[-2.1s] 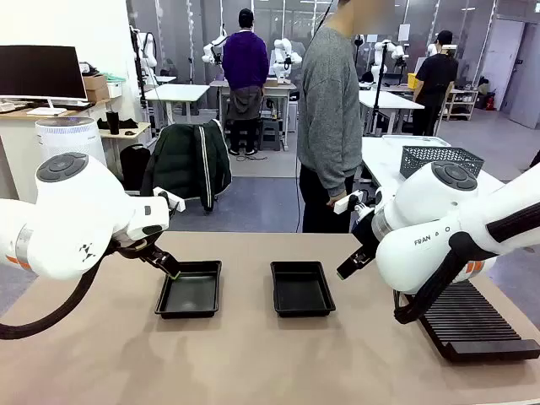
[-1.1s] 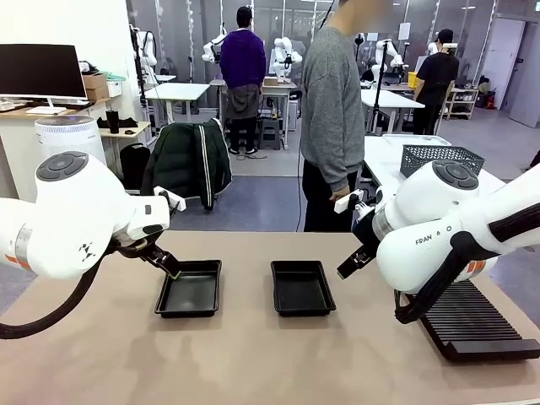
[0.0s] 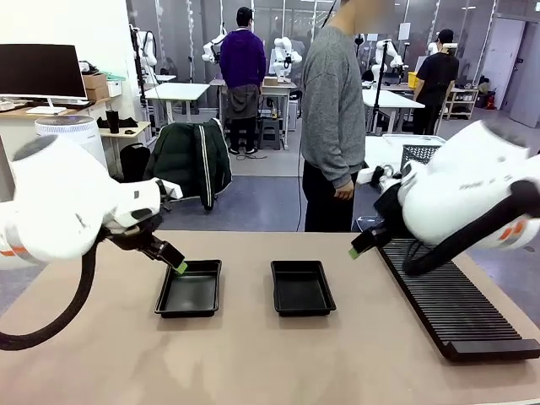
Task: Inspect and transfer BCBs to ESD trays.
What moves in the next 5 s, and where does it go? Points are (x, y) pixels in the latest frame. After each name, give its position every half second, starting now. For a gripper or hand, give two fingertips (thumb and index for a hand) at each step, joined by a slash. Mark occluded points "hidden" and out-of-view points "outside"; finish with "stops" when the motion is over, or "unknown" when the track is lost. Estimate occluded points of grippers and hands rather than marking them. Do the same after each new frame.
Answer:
hand on the left: (353, 193)/(348, 199) (384, 164)/(382, 171) (431, 126)/(433, 132) (446, 154)/(449, 159) (442, 160)/(447, 167) (441, 161)/(445, 169) (438, 152)/(440, 160) (430, 127)/(432, 135) (421, 106)/(424, 115) (411, 106)/(416, 116) (418, 109)/(422, 114)
hand on the right: outside outside outside outside outside outside outside outside (396, 102)/(402, 103) (402, 103)/(411, 103) (406, 102)/(414, 97)
robot's left gripper: (181, 268)/(156, 255) (161, 225)/(145, 226) (136, 198)/(137, 216) (108, 191)/(118, 217) (97, 184)/(112, 214) (100, 186)/(113, 217) (99, 191)/(111, 228) (82, 185)/(95, 225) (67, 178)/(84, 219) (64, 173)/(76, 217) (66, 181)/(72, 224)
robot's right gripper: (382, 242)/(355, 252) (413, 238)/(392, 234) (443, 243)/(437, 221) (463, 239)/(470, 209) (466, 237)/(473, 205) (465, 238)/(473, 205) (470, 239)/(477, 200) (475, 238)/(483, 198) (486, 238)/(496, 198) stops

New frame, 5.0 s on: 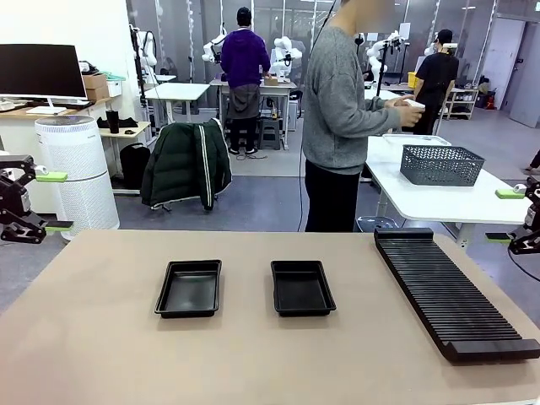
green circuit board: (413, 104) (409, 105) (407, 109) (409, 111) (418, 112) (424, 112) (429, 112) (433, 113) stops
hand on the left: (418, 109)/(422, 114) (403, 110)/(413, 119) (407, 109)/(415, 116) (414, 112)/(417, 117) (420, 114)/(423, 118) (427, 115)/(430, 117) (433, 113)/(438, 114) (439, 112)/(446, 111) (431, 114)/(437, 115) (402, 123)/(403, 129) (408, 122)/(411, 126)
hand on the right: (406, 102)/(414, 97) (400, 105)/(407, 100) (392, 110)/(398, 109) (387, 113)/(392, 117) (389, 113)/(394, 116) (395, 112)/(400, 113) (411, 110)/(418, 110) (427, 108)/(435, 107) (429, 111)/(440, 105) (424, 117)/(444, 100) (424, 115)/(440, 102)

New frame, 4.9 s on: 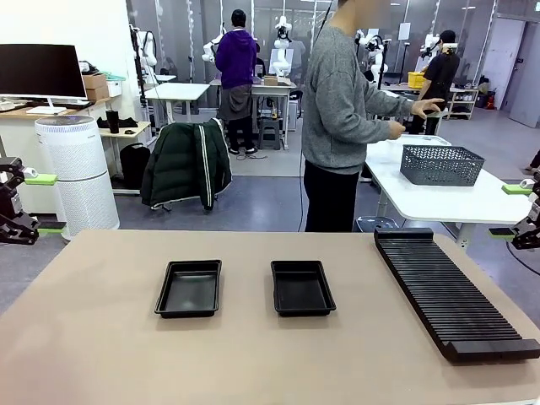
green circuit board: (435, 114) (429, 115) (428, 116) (422, 117) (402, 120) (388, 129) (395, 139) (430, 173) (450, 231) (445, 261) (442, 278)
hand on the left: (402, 126)/(404, 130) (422, 115)/(426, 118) (429, 115)/(432, 119) (425, 116)/(428, 120) (405, 119)/(408, 124) (383, 130)/(386, 135) (361, 145)/(364, 150) (335, 163)/(335, 168) (314, 176)/(312, 181) (308, 178)/(310, 183) (300, 182)/(302, 188)
hand on the right: (424, 116)/(444, 100) (422, 112)/(429, 106) (420, 112)/(426, 110) (417, 114)/(422, 113) (401, 116)/(407, 116) (389, 124)/(395, 127) (398, 132)/(404, 137) (437, 161)/(443, 167) (457, 219)/(465, 225) (454, 252)/(462, 258) (447, 257)/(464, 266)

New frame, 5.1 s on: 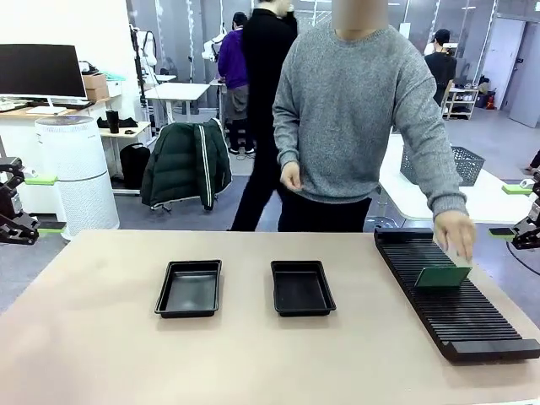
hand on the left: (298, 183)/(299, 189) (268, 205)/(266, 213) (267, 211)/(265, 219) (284, 219)/(281, 226) (316, 209)/(312, 216) (363, 188)/(361, 195) (401, 172)/(401, 180) (440, 157)/(442, 165) (441, 157)/(444, 165) (434, 133)/(437, 141) (424, 111)/(428, 119)
hand on the right: (445, 250)/(467, 260) (407, 176)/(415, 181) (370, 180)/(372, 186) (367, 178)/(366, 185) (358, 181)/(355, 188) outside outside outside outside outside (411, 104)/(419, 101)
robot's right gripper: (492, 232)/(504, 192) (492, 232)/(504, 192) (492, 232)/(504, 192) (497, 221)/(506, 182) (505, 211)/(504, 187) (500, 208)/(504, 213) (489, 211)/(506, 234) (482, 214)/(503, 241) (483, 213)/(504, 241) (476, 217)/(496, 246) (463, 236)/(482, 266)

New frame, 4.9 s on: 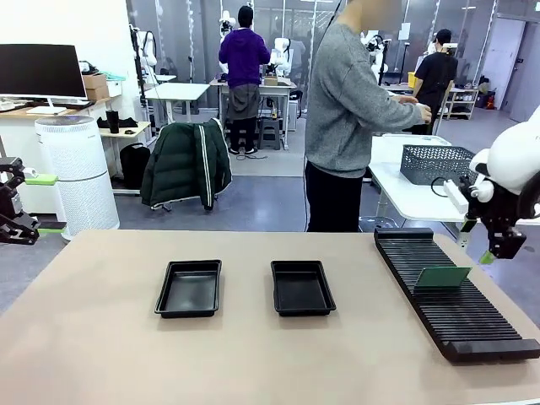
green circuit board: (442, 278) (442, 278) (442, 278) (442, 278) (442, 278) (442, 278) (442, 278) (442, 278) (444, 275) (447, 268) (451, 260)
green circuit board: (420, 106) (420, 108) (420, 110) (420, 111) (422, 109) (422, 109) (425, 112) (432, 115) (430, 116) (427, 112) (423, 109)
hand on the left: (426, 109)/(430, 116) (416, 120)/(418, 127) (407, 130)/(406, 138) (400, 137)/(398, 144) (407, 126)/(409, 132) (417, 111)/(425, 116) (426, 113)/(430, 117) (438, 114)/(441, 118) (436, 116)/(440, 121) (431, 116)/(436, 120) (426, 116)/(432, 120)
hand on the right: (412, 103)/(418, 101) (410, 106)/(422, 99) (409, 109)/(427, 97) (408, 111)/(429, 96) (410, 110)/(426, 99) (413, 108)/(422, 103) (413, 108)/(424, 105) outside outside outside (407, 110)/(411, 104)
robot's right gripper: (465, 232)/(484, 262) (454, 246)/(473, 275) (446, 254)/(464, 283) (444, 260)/(458, 284) (444, 266)/(454, 282) (445, 270)/(450, 279) (447, 272)/(447, 273) (447, 272)/(447, 272) (447, 272)/(447, 272) (448, 269)/(448, 270) (453, 258)/(453, 258)

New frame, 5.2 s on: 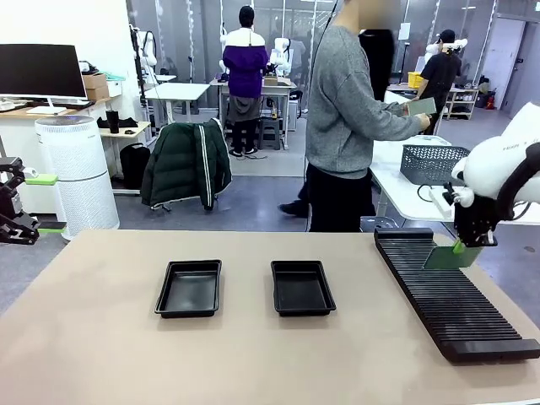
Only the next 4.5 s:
green circuit board: (452, 257) (471, 232) (478, 221) (484, 210) (480, 206) (469, 206) (458, 207) (418, 207) (360, 208) (314, 208)
hand on the left: (424, 116)/(430, 120) (424, 116)/(432, 123) (430, 115)/(436, 122) (436, 113)/(439, 120) (436, 112)/(438, 120) (431, 113)/(435, 119) (426, 113)/(431, 119) (421, 115)/(425, 121) (415, 118)/(419, 123) (410, 121)/(413, 126)
hand on the right: (407, 110)/(411, 104) (413, 108)/(424, 103) (414, 110)/(424, 104) (415, 112)/(424, 105) (413, 112)/(422, 106) (410, 112)/(419, 108) (406, 112)/(416, 110) outside outside outside
robot's right gripper: (457, 251)/(457, 251) (476, 222)/(476, 223) (486, 199)/(487, 199) (493, 196)/(493, 196) (492, 196)/(492, 196) (492, 196)/(492, 196) (484, 195)/(485, 196) (404, 191)/(404, 192) (350, 190)/(350, 190) (310, 199)/(310, 199)

